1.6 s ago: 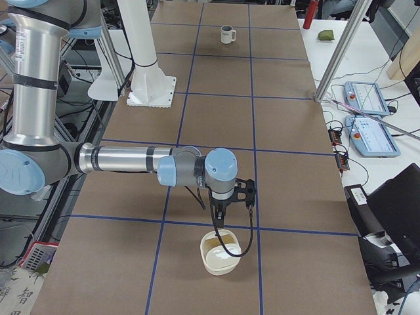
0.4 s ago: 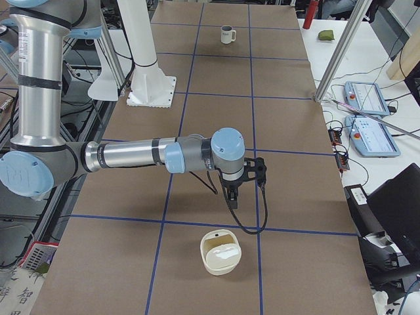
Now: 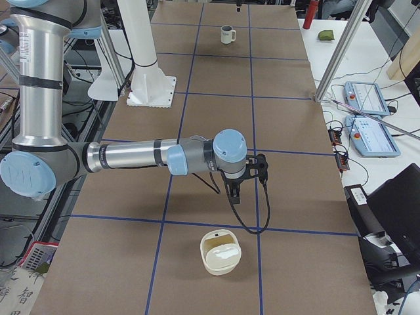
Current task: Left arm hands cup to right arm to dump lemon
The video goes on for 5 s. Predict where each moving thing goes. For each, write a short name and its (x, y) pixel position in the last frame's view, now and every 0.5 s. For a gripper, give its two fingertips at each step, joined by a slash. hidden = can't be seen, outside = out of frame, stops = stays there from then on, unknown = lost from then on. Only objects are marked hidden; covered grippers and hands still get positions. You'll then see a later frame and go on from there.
white mug: (227, 35) (227, 35) (227, 35) (230, 33) (236, 29) (242, 25) (248, 26) (254, 31) (259, 38) (260, 48) (257, 57)
robot's left gripper: (240, 13)/(238, 18) (230, 23)/(229, 27) (227, 28)/(226, 33) (226, 32)/(225, 37) (227, 37)/(227, 37) (236, 29)/(236, 30) (250, 22)/(250, 22) (255, 28)/(256, 28) (253, 36)/(253, 37) (254, 46)/(255, 47) (252, 57)/(253, 57)
robot's right gripper: (234, 175)/(236, 198) (235, 173)/(238, 196) (235, 172)/(238, 195) (235, 172)/(238, 194) (235, 170)/(238, 193) (247, 154)/(252, 176) (261, 129)/(270, 148) (269, 107)/(279, 122) (257, 79)/(268, 92) (237, 73)/(247, 83) (234, 69)/(243, 79)

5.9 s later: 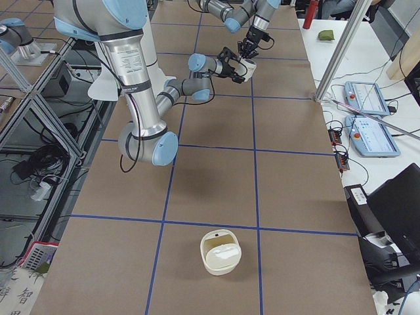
white mug: (246, 70) (242, 72) (240, 73) (240, 74) (240, 75) (241, 77) (250, 90) (266, 114) (274, 139) (254, 169) (235, 196)
robot's left gripper: (240, 67)/(241, 67) (237, 69)/(237, 70) (234, 70)/(235, 70) (234, 70)/(234, 70) (233, 69)/(237, 72) (239, 59)/(250, 65) (256, 45)/(269, 48) (265, 41)/(278, 43) (261, 38)/(271, 40) (254, 33)/(260, 36) (253, 29)/(258, 33)
robot's right gripper: (235, 71)/(244, 80) (235, 70)/(245, 79) (235, 71)/(245, 80) (236, 72)/(245, 81) (236, 72)/(245, 81) (236, 74)/(245, 82) (246, 88)/(254, 97) (274, 114)/(280, 125) (269, 138)/(273, 153) (250, 168)/(253, 188) (235, 186)/(235, 208)

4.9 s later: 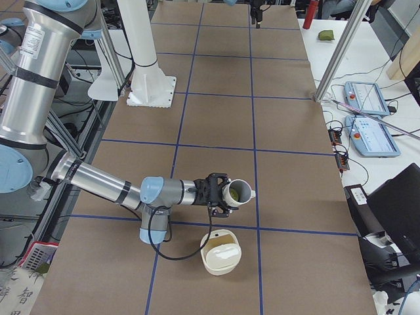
white mug: (238, 193) (226, 205) (225, 208) (226, 211) (228, 210) (227, 208) (227, 207) (226, 210) (225, 212) stops
yellow-green lemon: (233, 195) (222, 203) hidden hidden hidden hidden hidden hidden hidden hidden hidden
robot's left gripper: (254, 30)/(258, 33) (253, 29)/(257, 33) (253, 29)/(257, 32) (253, 29)/(257, 32) (253, 28)/(257, 31) (254, 28)/(258, 31) (255, 26)/(259, 29) (255, 24)/(259, 27) (256, 24)/(260, 27) (257, 24)/(261, 27) (259, 22)/(262, 25)
robot's right gripper: (237, 186)/(238, 208) (227, 193)/(225, 215) (225, 194)/(221, 213) (231, 198)/(225, 213) (236, 200)/(227, 210) (237, 200)/(228, 205) (237, 201)/(227, 203) (236, 205)/(226, 203) (235, 208)/(225, 205) (234, 211)/(224, 205) (228, 213)/(218, 205)

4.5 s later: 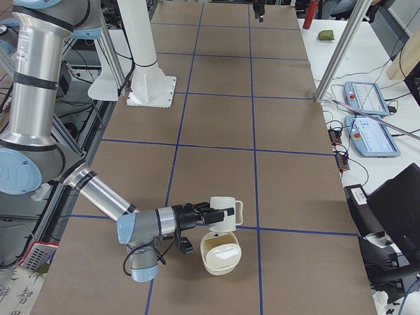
white mug: (224, 214) (223, 214) (221, 213) (221, 213) (222, 211) (224, 210) (228, 210) (239, 208) (268, 191) (299, 166) (307, 141)
robot's right gripper: (235, 210)/(224, 205) (229, 213)/(219, 205) (228, 213)/(219, 204) (232, 210)/(222, 203) (233, 205)/(224, 205) (230, 197)/(224, 209) (228, 195)/(227, 216) (239, 196)/(239, 219) (269, 183)/(272, 207) (302, 162)/(308, 183) (306, 140)/(314, 154)

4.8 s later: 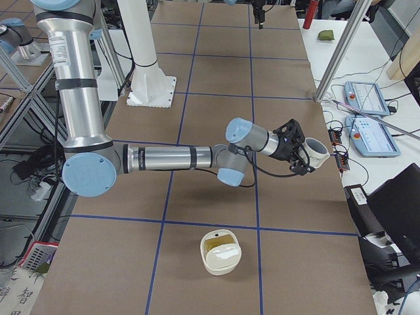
white mug: (314, 154) (299, 127) (283, 101) (267, 84) (258, 76) (255, 73) (252, 71) stops
robot's left gripper: (257, 29)/(261, 33) (256, 29)/(260, 34) (253, 35)/(257, 39) (256, 40)/(261, 43) (256, 43)/(262, 46) (256, 54)/(263, 55) (250, 58)/(257, 60) (246, 63)/(251, 64) (247, 66)/(251, 67) stops
robot's right gripper: (307, 151)/(314, 169) (299, 127)/(307, 137) (279, 102)/(286, 108) (264, 86)/(271, 90) (254, 78)/(259, 81) (251, 76)/(257, 78) stops

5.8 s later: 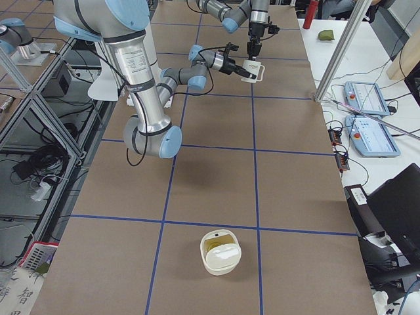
white mug: (251, 71) (252, 71) (255, 68) (265, 60) (275, 51) (284, 40) (292, 27) (281, 25) (266, 28) (250, 31) (238, 33)
robot's left gripper: (250, 67)/(253, 67) (251, 67)/(252, 68) (252, 66)/(252, 66) (259, 56)/(259, 56) (270, 45)/(271, 45) (283, 37)/(284, 37) (290, 25)/(290, 25) (279, 22)/(279, 22) (260, 22)/(260, 22) (247, 24)/(247, 24) (237, 32)/(237, 32)
robot's right gripper: (251, 75)/(256, 78) (251, 74)/(256, 78) (250, 73)/(256, 77) (250, 73)/(256, 77) (251, 72)/(257, 77) (266, 77)/(274, 85) (273, 83)/(281, 97) (273, 94)/(277, 111) (269, 111)/(271, 130) (250, 137)/(253, 157) (234, 153)/(238, 174)

